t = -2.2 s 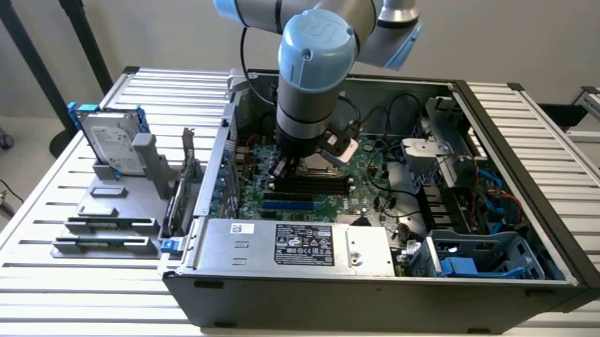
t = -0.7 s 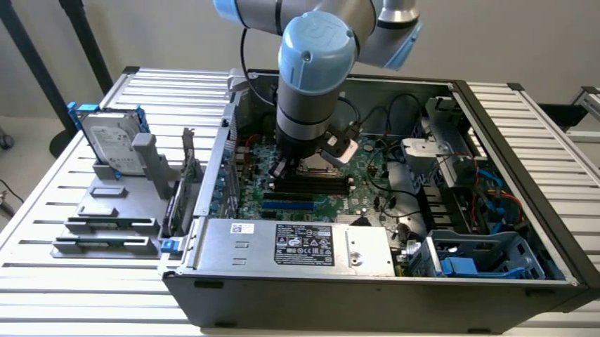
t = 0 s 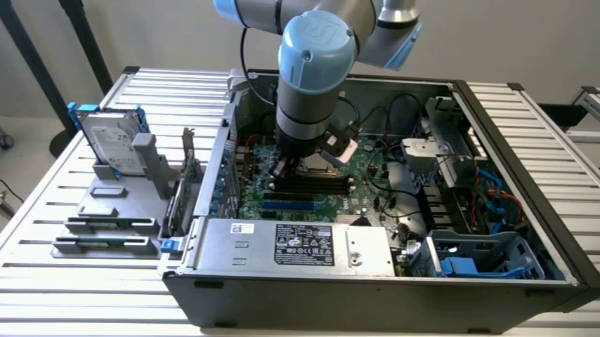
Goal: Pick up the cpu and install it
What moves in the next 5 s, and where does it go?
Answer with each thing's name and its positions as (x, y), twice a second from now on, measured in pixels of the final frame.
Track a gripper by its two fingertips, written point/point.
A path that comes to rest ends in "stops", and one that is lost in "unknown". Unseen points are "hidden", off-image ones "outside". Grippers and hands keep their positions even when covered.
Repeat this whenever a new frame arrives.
gripper: (293, 174)/(293, 173) (292, 173)/(293, 173) (292, 173)/(292, 173) (292, 173)/(292, 173) (291, 173)/(291, 173) (291, 174)/(291, 173) (291, 175)/(291, 175) (291, 170)/(291, 170) (291, 160)/(291, 160) (291, 153)/(291, 152) (290, 150)/(290, 150)

